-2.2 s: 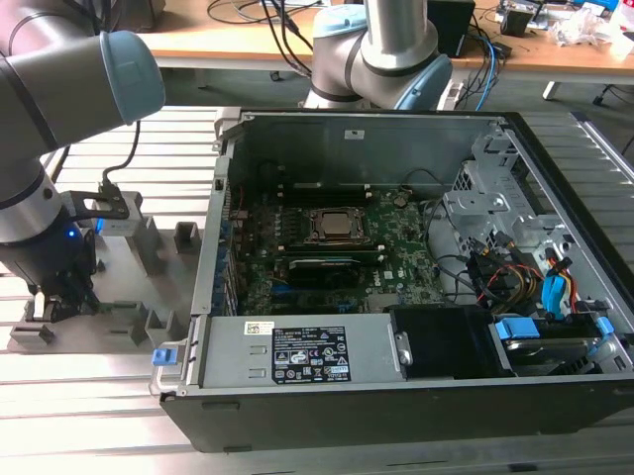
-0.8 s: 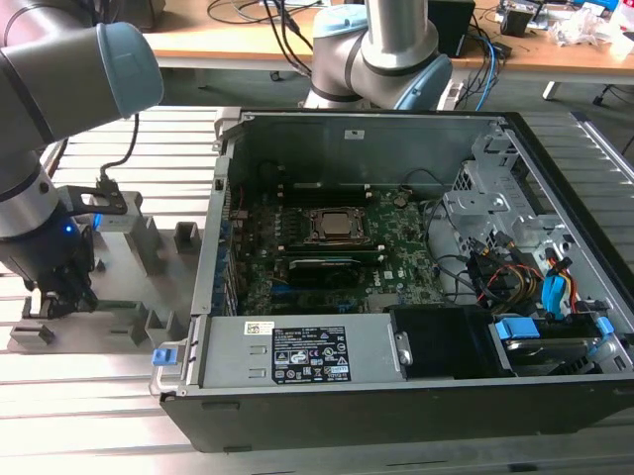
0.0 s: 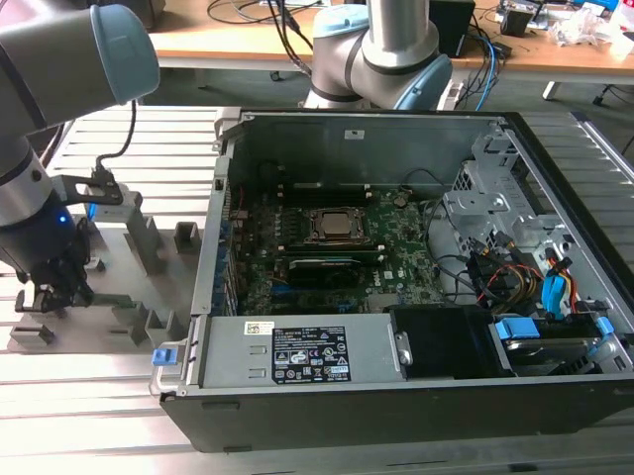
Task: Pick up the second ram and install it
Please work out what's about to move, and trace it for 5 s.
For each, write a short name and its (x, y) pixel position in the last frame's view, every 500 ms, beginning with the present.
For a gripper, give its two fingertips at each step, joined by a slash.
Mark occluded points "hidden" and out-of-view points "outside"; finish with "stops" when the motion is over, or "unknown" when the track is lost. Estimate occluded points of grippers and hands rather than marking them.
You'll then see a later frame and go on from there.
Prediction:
green RAM stick: (72, 301) (70, 297) (68, 294) (65, 289) (61, 284) (58, 278) (54, 272) (49, 265) (45, 260) (41, 253) (36, 246)
black two-finger gripper: (80, 305)/(82, 300) (78, 302)/(80, 297) (76, 298)/(78, 293) (72, 293)/(74, 288) (68, 289)/(71, 284) (64, 283)/(67, 278) (59, 277)/(62, 272) (54, 270)/(56, 265) (50, 265)/(53, 260) (45, 258)/(48, 253) (40, 251)/(43, 246)

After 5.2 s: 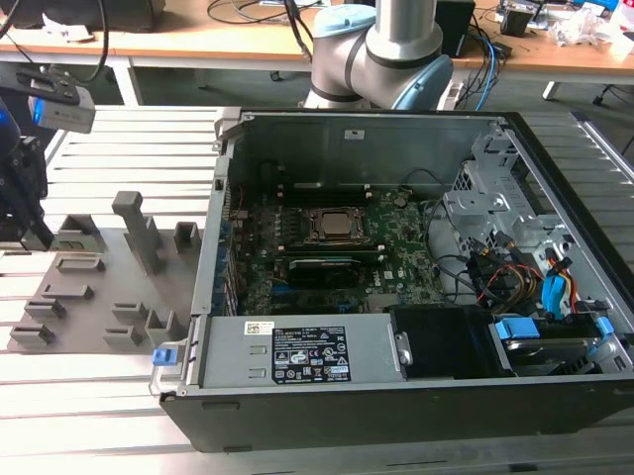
green RAM stick: (34, 242) (27, 236) (20, 225) (14, 216) (8, 208) (3, 200) (1, 191) (0, 183) (0, 180) (2, 179) (16, 179)
black two-finger gripper: (38, 248)/(41, 243) (32, 242)/(35, 237) (24, 232)/(27, 227) (17, 223)/(19, 218) (11, 215)/(14, 210) (5, 207)/(8, 202) outside outside outside outside (25, 186)/(28, 181)

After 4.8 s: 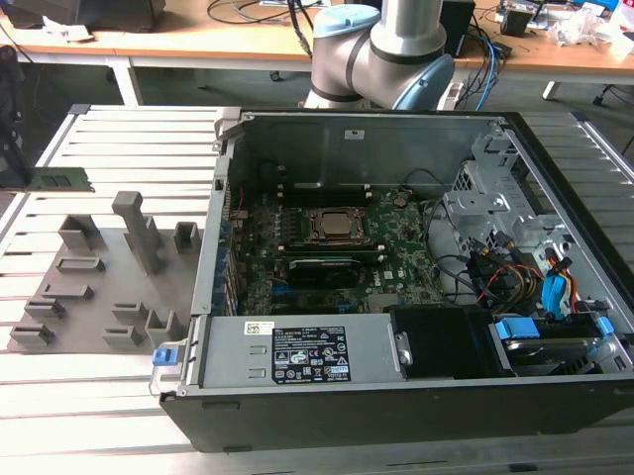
green RAM stick: (5, 179) (33, 179) (62, 179) (92, 179) (113, 179) (126, 179) (148, 179) (177, 179) (197, 179) (216, 179) (241, 177)
black two-finger gripper: (14, 186)/(17, 181) (43, 186)/(46, 181) (71, 186)/(74, 181) (99, 186)/(102, 181) (119, 186)/(122, 181) (132, 186)/(135, 181) (154, 186)/(156, 181) (182, 185)/(184, 180) (202, 185)/(204, 180) (222, 185)/(223, 180) (247, 184)/(248, 179)

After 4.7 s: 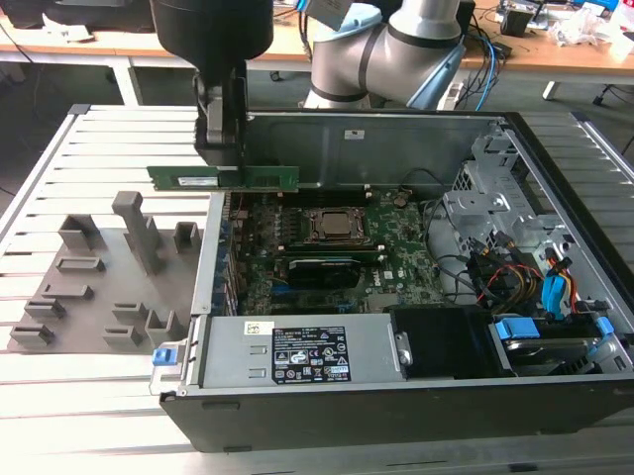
green RAM stick: (224, 179) (252, 176) (279, 174) (307, 171) (335, 168) (359, 166) (377, 165) (384, 167) (392, 168) (400, 170) (386, 172)
black two-finger gripper: (230, 185)/(231, 180) (258, 183)/(259, 178) (287, 180)/(287, 175) (315, 178)/(316, 173) (344, 175)/(344, 170) (369, 172)/(368, 167) (386, 171)/(385, 166) (394, 173)/(393, 168) (402, 174)/(401, 169) (409, 176)/(408, 171) (394, 178)/(393, 173)

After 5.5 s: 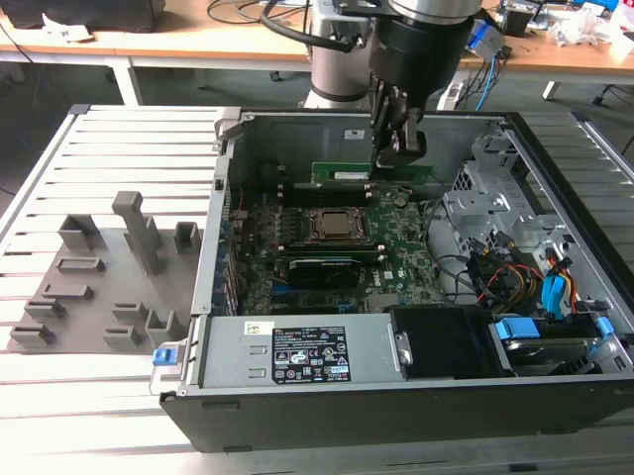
green RAM stick: (371, 174) (362, 178) (361, 181) (361, 181) (360, 182) (359, 187) (358, 194) (357, 198) (356, 203) (355, 208) (354, 214)
black two-finger gripper: (379, 179)/(378, 174) (370, 182)/(369, 178) (369, 186)/(368, 181) (369, 186)/(368, 181) (368, 188)/(367, 183) (367, 193)/(366, 188) (366, 199)/(365, 194) (365, 203)/(364, 198) (364, 208)/(363, 203) (363, 213)/(362, 208) (362, 219)/(361, 214)

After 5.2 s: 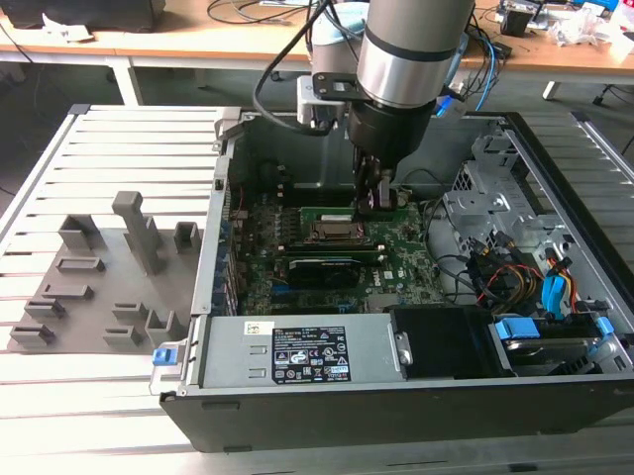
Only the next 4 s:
green RAM stick: (354, 216) (352, 218) (351, 219) (349, 221) (347, 223) (345, 223) (343, 218) (341, 219) (340, 223)
black two-finger gripper: (362, 221)/(361, 216) (360, 223)/(359, 218) (359, 224)/(358, 219) (358, 226)/(357, 221) (356, 227)/(355, 223) (354, 227)/(353, 222) stops

